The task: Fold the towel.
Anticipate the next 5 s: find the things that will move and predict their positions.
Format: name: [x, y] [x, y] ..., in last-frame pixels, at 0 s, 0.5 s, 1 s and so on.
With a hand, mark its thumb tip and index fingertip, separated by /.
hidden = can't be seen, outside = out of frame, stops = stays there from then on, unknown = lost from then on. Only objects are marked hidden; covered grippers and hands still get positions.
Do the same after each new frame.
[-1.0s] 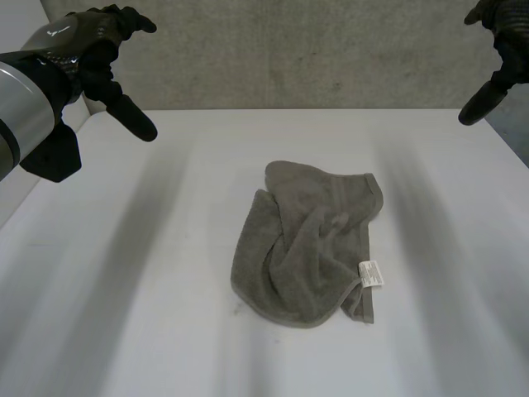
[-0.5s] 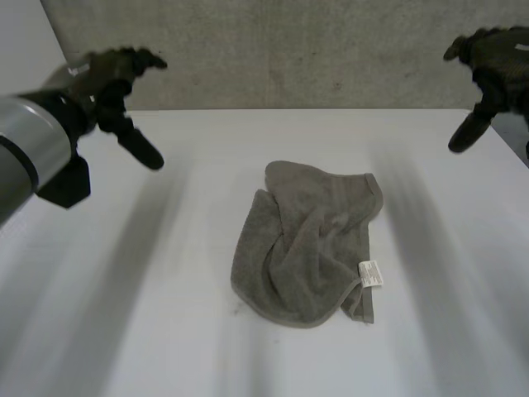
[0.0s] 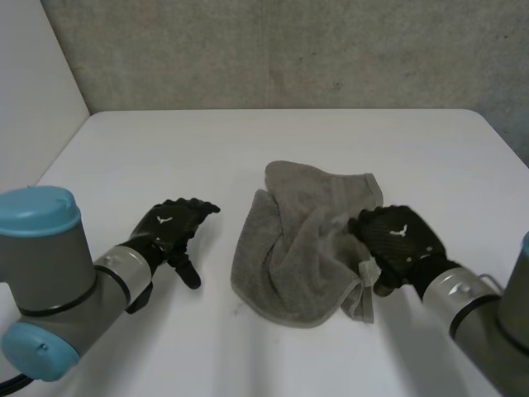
gray towel: [305, 243] [307, 234] [328, 209] [298, 194] [256, 180] [182, 205] [130, 225] [186, 218] [277, 178] [259, 89] [266, 151]
left robot hand: [195, 285]/[217, 210] [219, 293]/[245, 217] [250, 286]/[271, 205] [217, 202]/[231, 135] [168, 99]/[174, 50] [156, 111]/[167, 70] [150, 120]/[165, 88] [164, 133]/[180, 104] [170, 167]/[183, 131] [171, 71]/[182, 40] [180, 172]/[197, 143]
right robot hand: [379, 290]/[351, 226] [354, 265]/[342, 227] [388, 175]/[371, 143] outside outside outside [301, 269]/[289, 202] [239, 250]/[240, 208] [370, 142]/[355, 115] [371, 79]/[355, 48] [376, 183]/[354, 152]

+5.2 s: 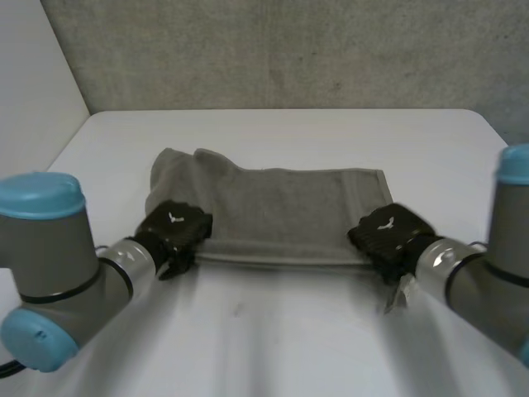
gray towel: [274, 215] [285, 223] [285, 223] [285, 222] [289, 214] [303, 208] [296, 144] [267, 18] [281, 94] [295, 169] [301, 211]
left robot hand: [186, 265]/[207, 236] [174, 275]/[198, 225] [185, 279]/[204, 235] [195, 282]/[210, 245] [187, 246]/[197, 217] [154, 184]/[162, 160] [136, 174]/[149, 153] outside outside [157, 236]/[169, 208] [140, 239]/[157, 209]
right robot hand: [379, 269]/[353, 239] [430, 239]/[415, 214] [428, 245]/[413, 220] [426, 250]/[411, 226] [432, 236]/[417, 211] [444, 190]/[426, 166] [446, 161]/[424, 141] outside outside [436, 256]/[419, 232] [444, 252]/[424, 230]

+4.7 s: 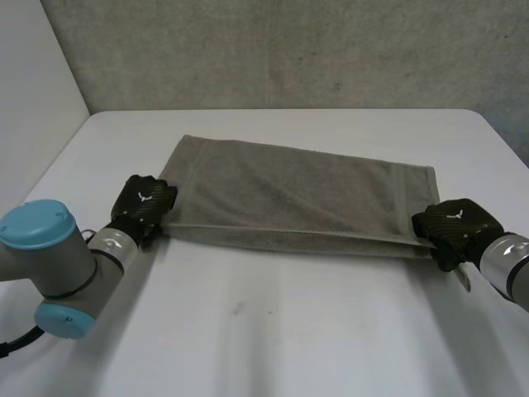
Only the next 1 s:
gray towel: [301, 199] [301, 218] [302, 237]
left robot hand: [157, 236]/[169, 208] [129, 241]/[148, 210] [101, 245]/[127, 211]
right robot hand: [436, 256]/[419, 232] [450, 250]/[428, 228] [464, 245]/[437, 223]

